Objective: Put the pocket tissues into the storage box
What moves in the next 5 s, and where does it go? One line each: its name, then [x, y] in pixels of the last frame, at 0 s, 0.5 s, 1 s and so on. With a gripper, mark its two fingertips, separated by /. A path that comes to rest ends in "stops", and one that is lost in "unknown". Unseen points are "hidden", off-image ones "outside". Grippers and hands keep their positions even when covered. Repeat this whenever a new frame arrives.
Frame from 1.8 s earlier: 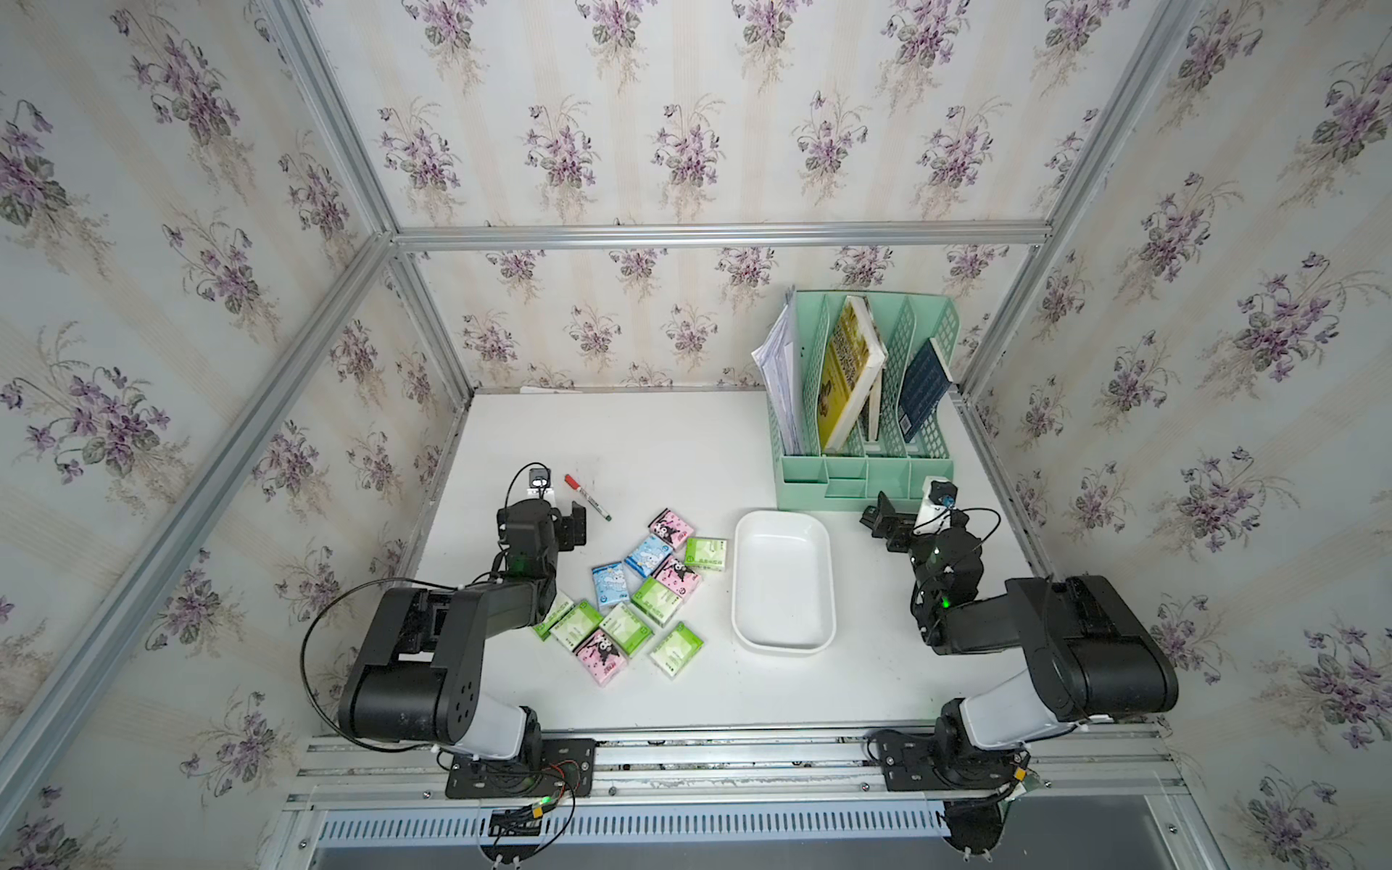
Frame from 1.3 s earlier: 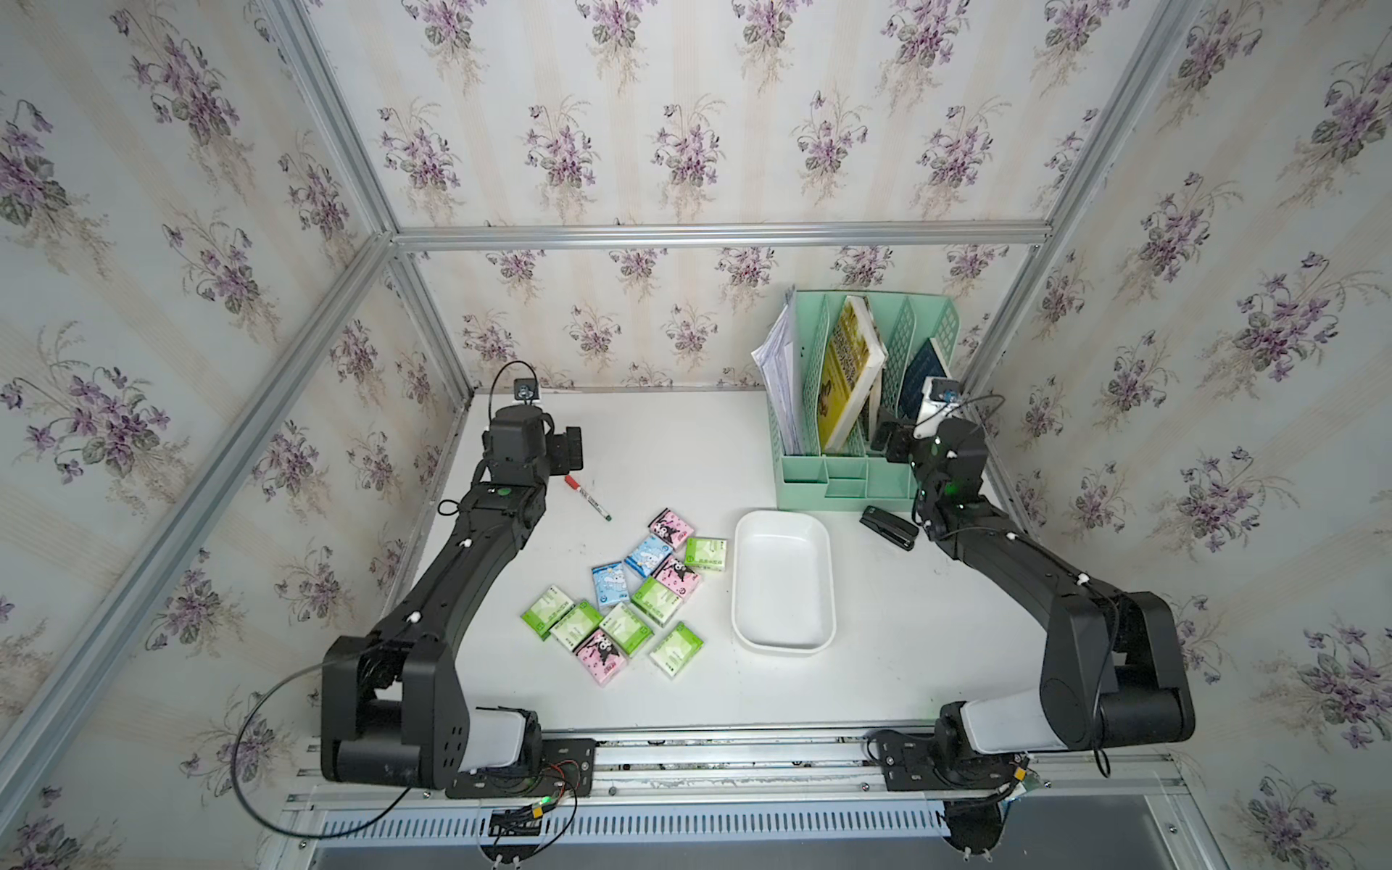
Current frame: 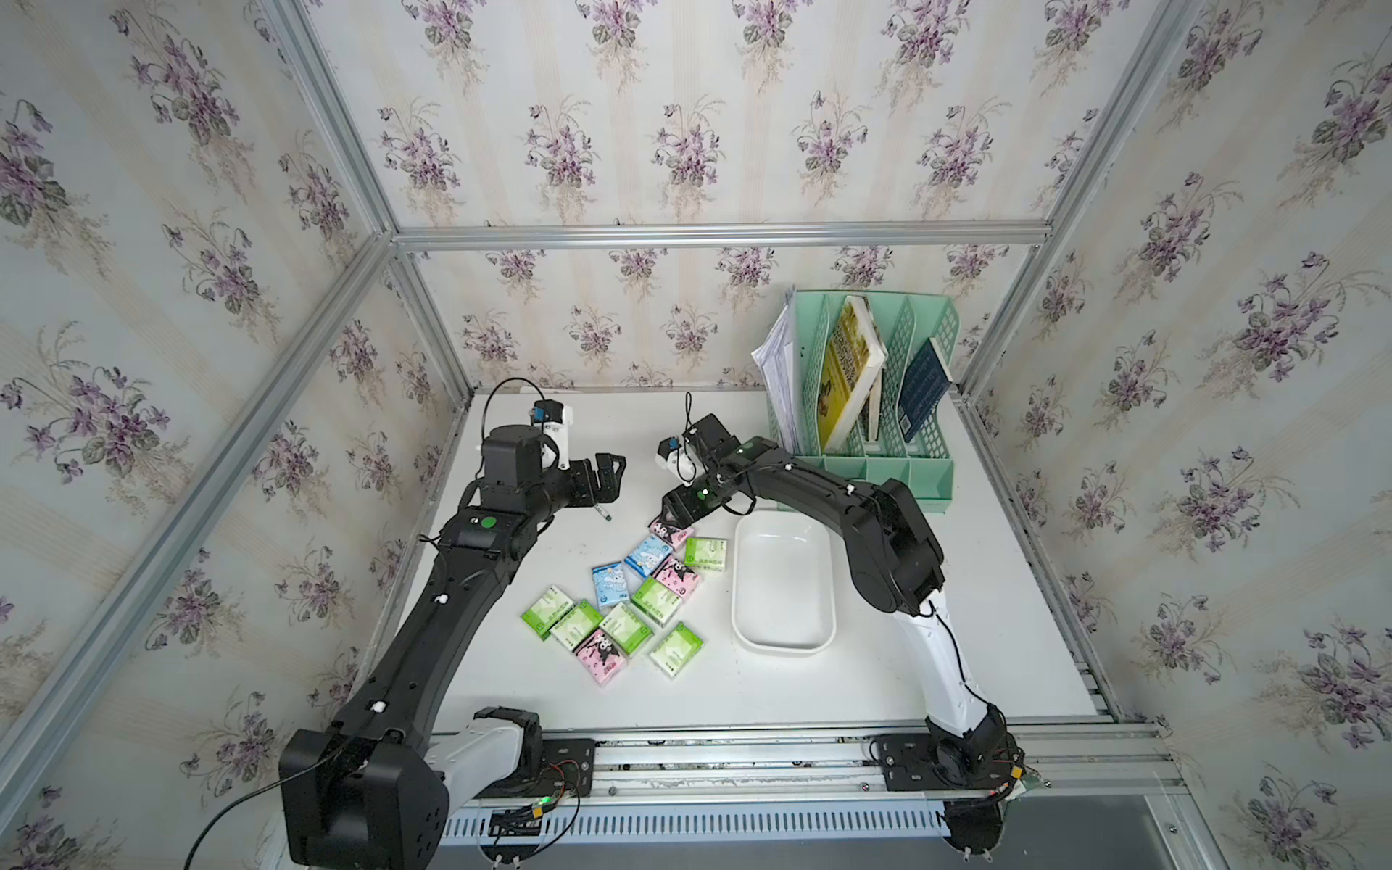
pink tissue pack: [672, 529] [670, 529] [678, 526] [728, 514] [767, 507] [761, 520] [756, 534] [751, 540] [746, 535] stops
robot's right gripper: [662, 521]/[686, 506] [667, 529]/[680, 521] [669, 519]/[671, 518] [710, 460]/[712, 459] [777, 508]/[779, 507] [758, 538]/[760, 536] [750, 530]/[769, 515] [770, 555]/[784, 549] [759, 543]/[772, 537] [751, 540]/[765, 534] [741, 523]/[758, 515]

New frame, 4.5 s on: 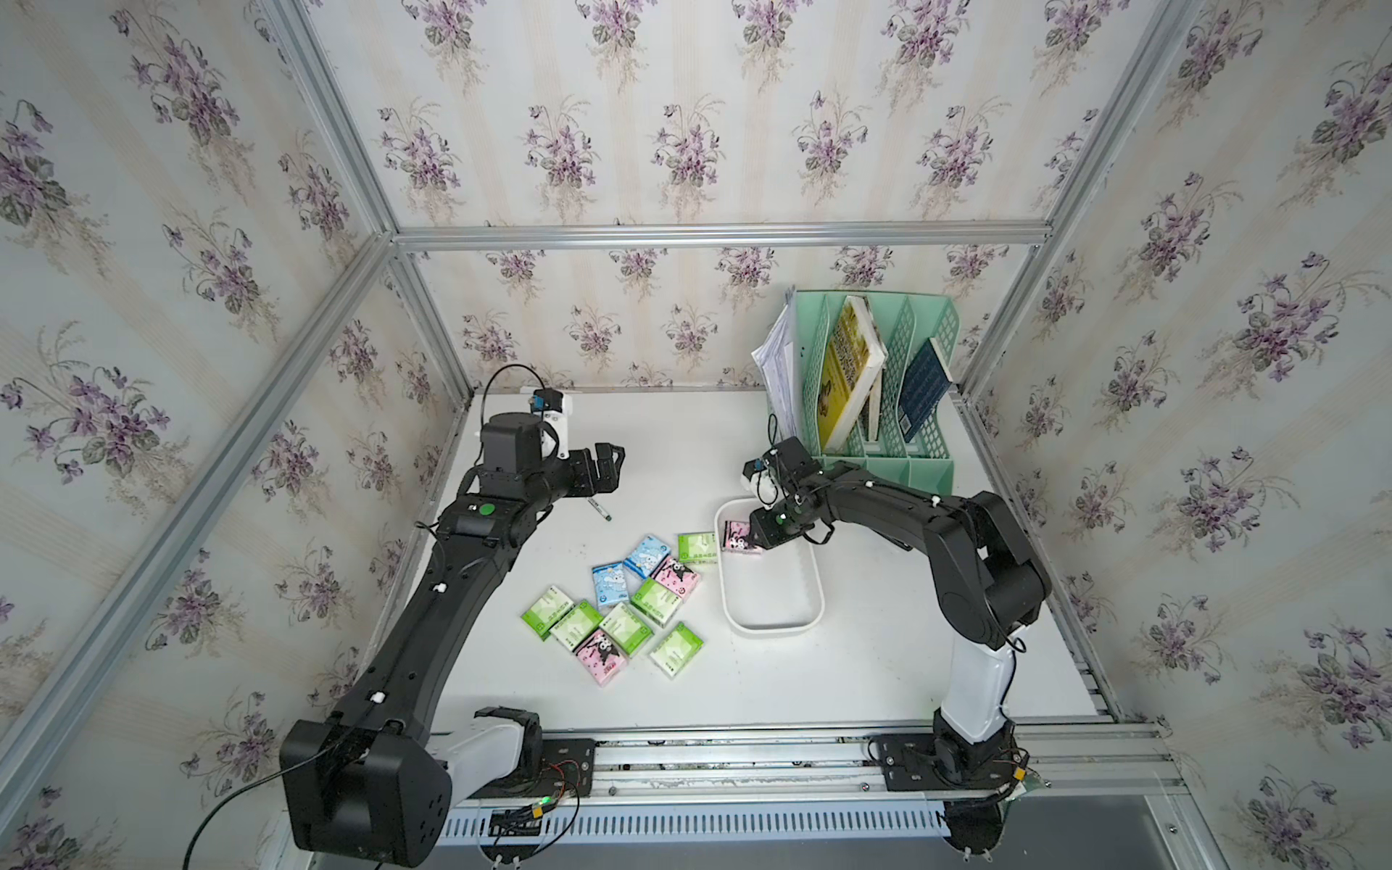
pink tissue pack: [742, 535] [737, 533] [742, 533] [755, 530] [763, 529] [763, 529] [772, 530] [778, 531] stops
green tissue pack: [696, 548] [692, 546] [692, 546] [692, 546] [692, 546] [692, 546] [692, 544] [688, 545] [685, 547] [688, 536] [755, 486]
white storage box: [768, 568] [766, 563] [768, 561] [776, 561] [781, 561] [781, 561] [789, 563] stops
robot's right gripper: [751, 540]/[765, 534] [741, 523]/[758, 515] [773, 524]/[789, 519] [790, 533]/[808, 528] [714, 496]/[735, 483] [678, 528]/[703, 513] [687, 547]/[714, 533] [694, 553]/[721, 540] [698, 545]/[706, 542] [702, 536]/[703, 535] [759, 479]/[761, 479]

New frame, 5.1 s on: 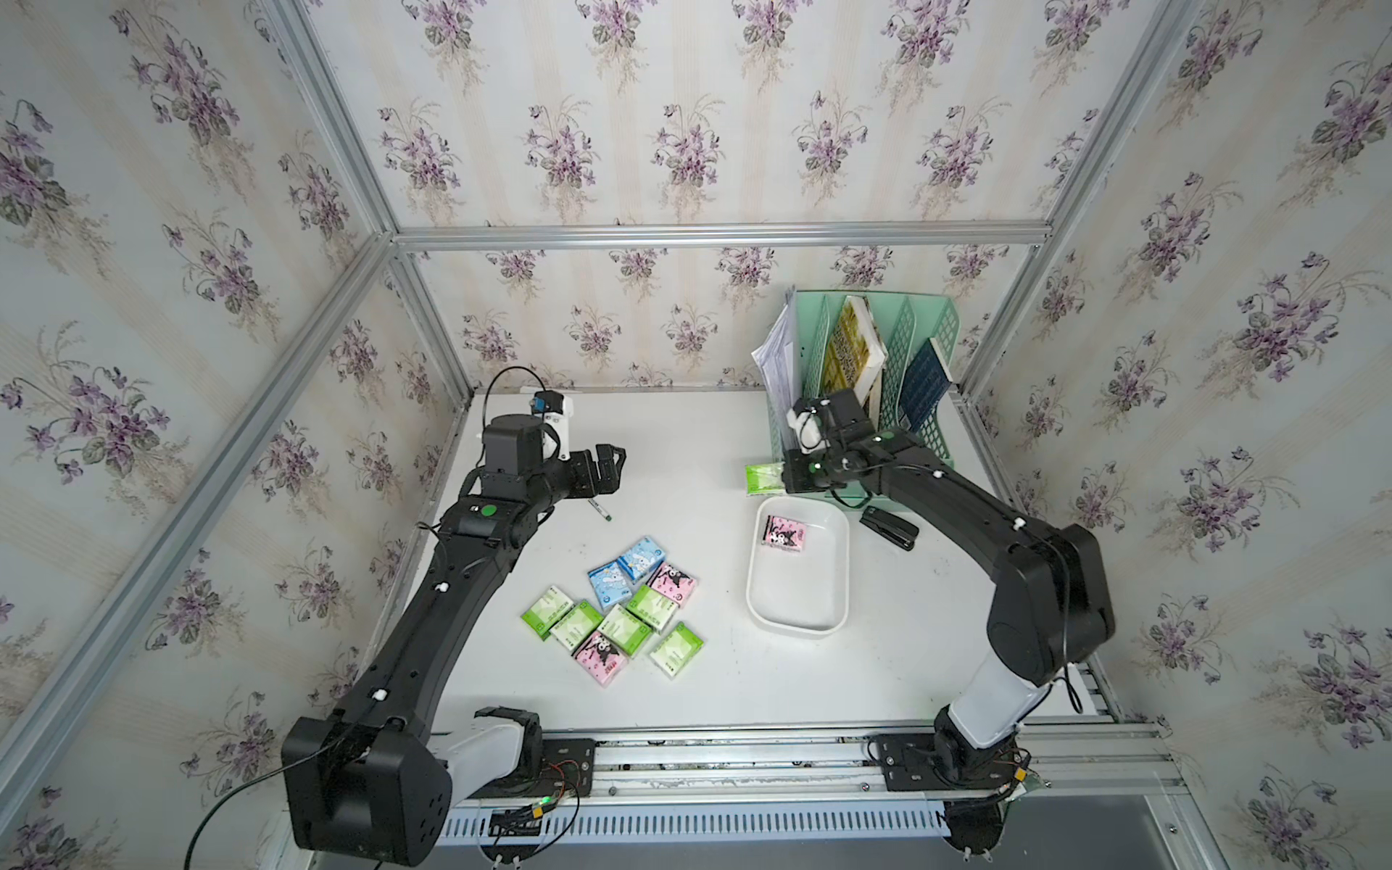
green tissue pack: [766, 478] [813, 515] [824, 522] [818, 529] [811, 518] [822, 513] [821, 527] [813, 533] stops
robot's right gripper: [780, 478]/[782, 478] [831, 517]/[833, 517] [842, 522]/[843, 522] [835, 527]/[837, 527] [828, 517]/[830, 517] [840, 499]/[842, 499] [837, 522]/[839, 521] [830, 527]/[831, 527] [810, 522]/[839, 521] [820, 521]/[822, 521] [818, 533]/[820, 533]

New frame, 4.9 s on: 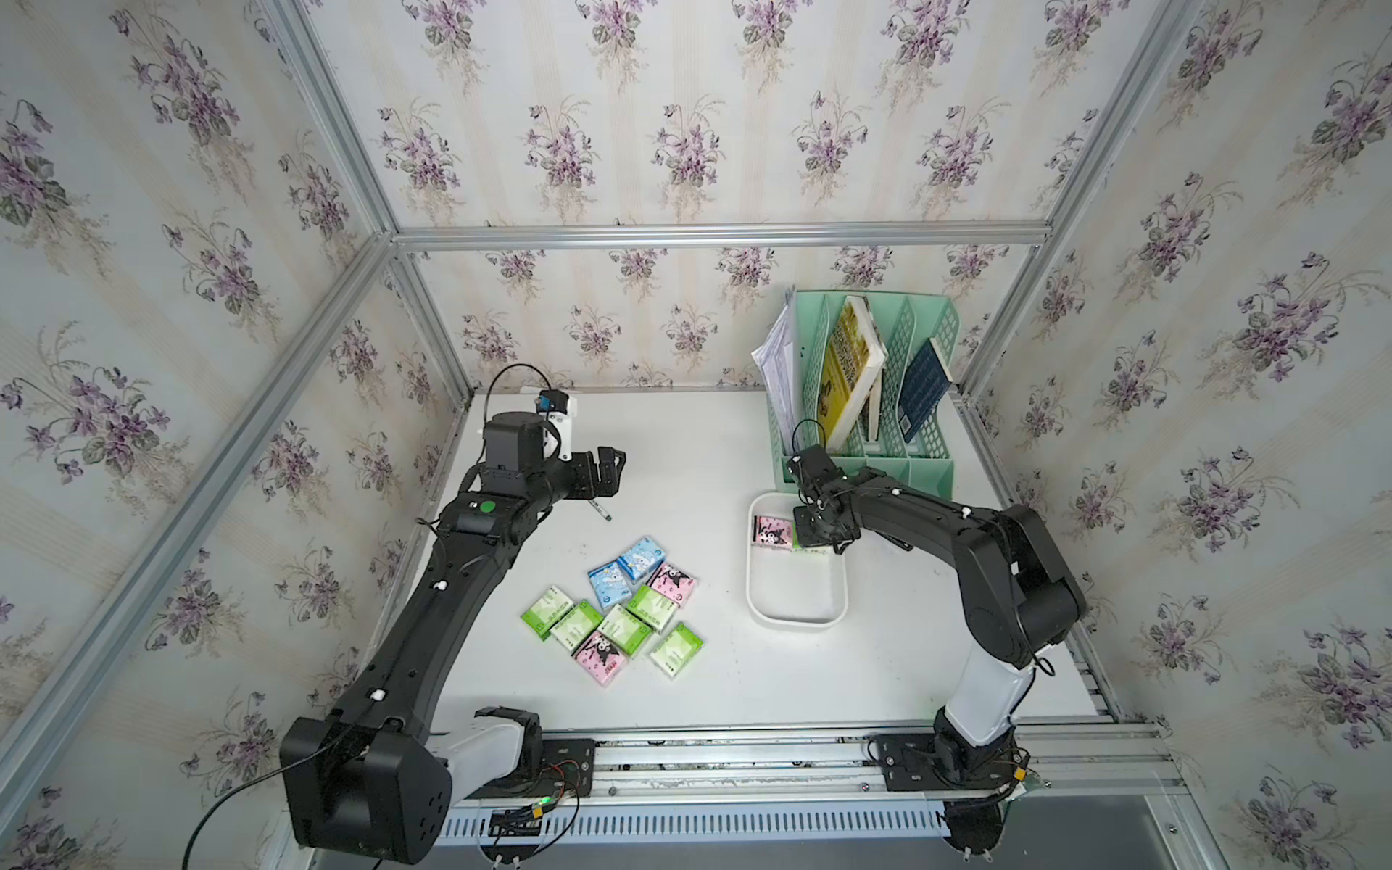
pink tissue pack: [672, 583] [672, 583] [672, 583] [672, 583] [672, 583] [670, 585] [694, 529] [785, 522] [782, 549] [768, 559] [766, 562]
robot's right gripper: [819, 534]/[821, 534] [809, 510]/[813, 510] [729, 509]/[752, 500] [675, 554]/[695, 540] [674, 583]/[691, 569] [678, 580]/[679, 579] [695, 524]/[697, 523] [798, 520]/[801, 520] [796, 549]/[798, 549] [782, 556]/[784, 556] [769, 551]/[780, 554]

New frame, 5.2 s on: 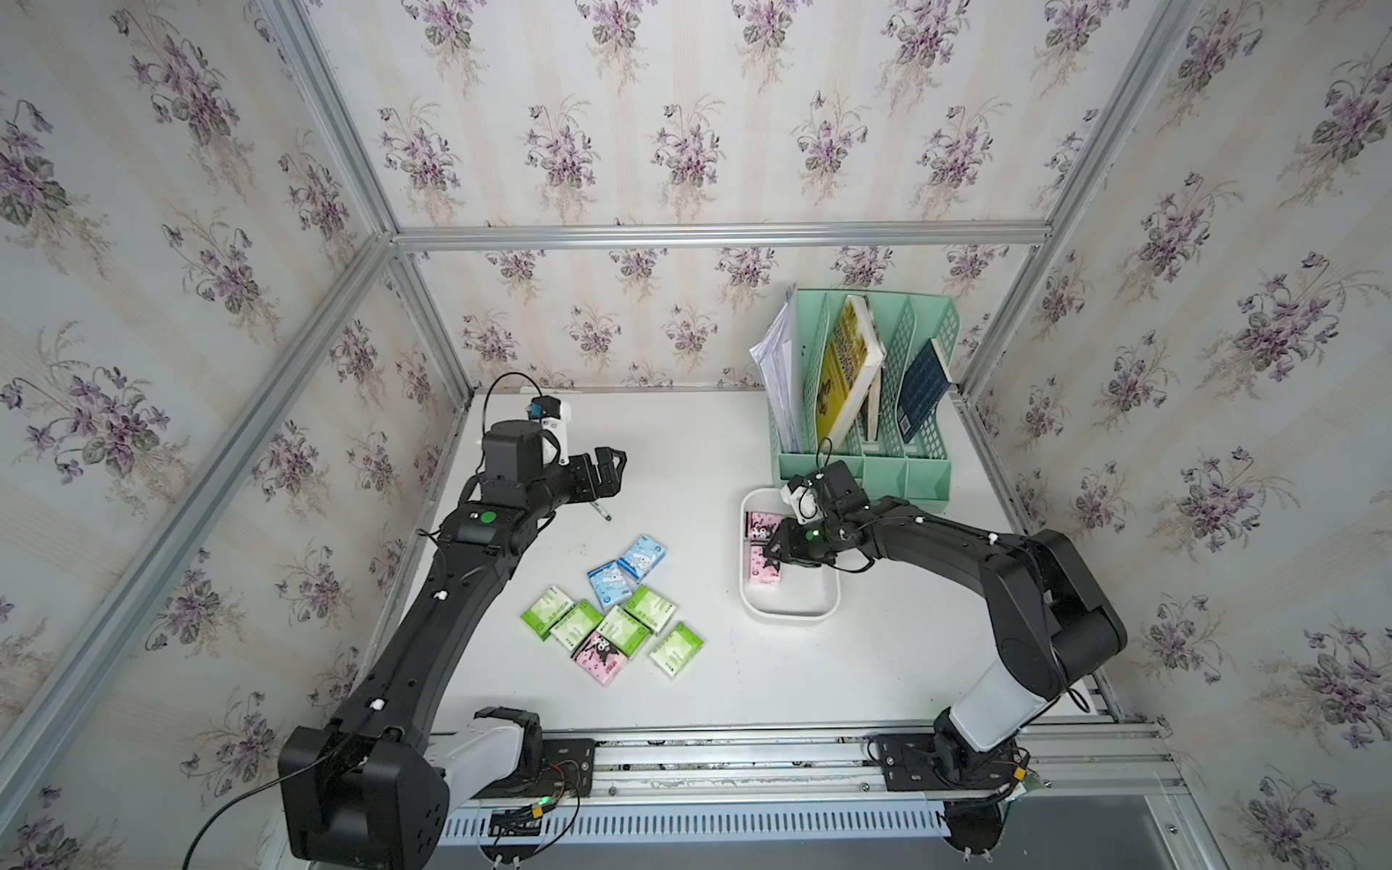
green tissue pack: [650, 607] [650, 607] [650, 607] [650, 607] [650, 607] [650, 607] [649, 608] [644, 613] [659, 600] [733, 531] [795, 537]
robot's left gripper: [574, 462]/[624, 456] [575, 461]/[625, 455] [575, 459]/[625, 453] [573, 460]/[624, 455] [555, 464]/[607, 453] [522, 475]/[573, 456] [523, 483]/[574, 464] [523, 485]/[574, 465] [523, 484]/[574, 465] [568, 475]/[618, 465] [601, 463]/[651, 460]
robot's right gripper: [765, 553]/[776, 555] [771, 545]/[782, 545] [772, 561]/[778, 561] [766, 539]/[779, 539] [697, 542]/[716, 532] [668, 583]/[683, 571] [652, 607]/[666, 593] [646, 614]/[656, 603] [652, 592]/[654, 590] [723, 512]/[726, 511] [809, 539]/[812, 539]

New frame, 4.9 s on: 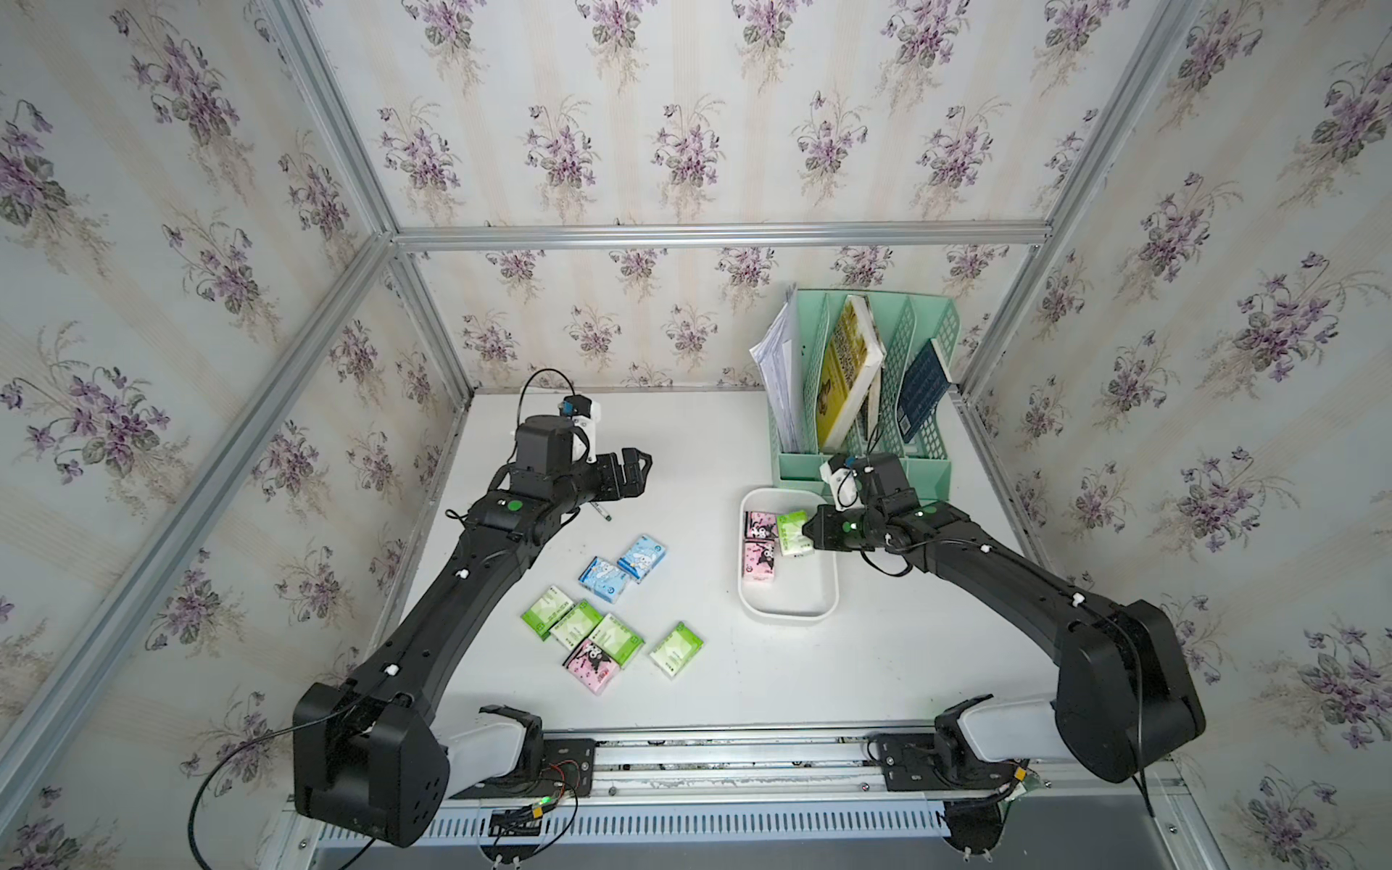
robot's left gripper: [600, 464]/[650, 460] [599, 464]/[649, 461] [596, 465]/[647, 462] [596, 462]/[647, 460] [593, 464]/[645, 463] [592, 466]/[644, 465] [591, 466]/[644, 465] [551, 473]/[602, 458] stops
robot's right gripper: [804, 529]/[807, 529] [805, 545]/[808, 545] [809, 546]/[811, 546] [808, 556]/[809, 556] [797, 551]/[798, 551] [784, 545]/[801, 549] [774, 511]/[798, 512] [691, 587]/[710, 571] [682, 627]/[697, 610] [681, 647]/[695, 631] [685, 644]/[686, 644]

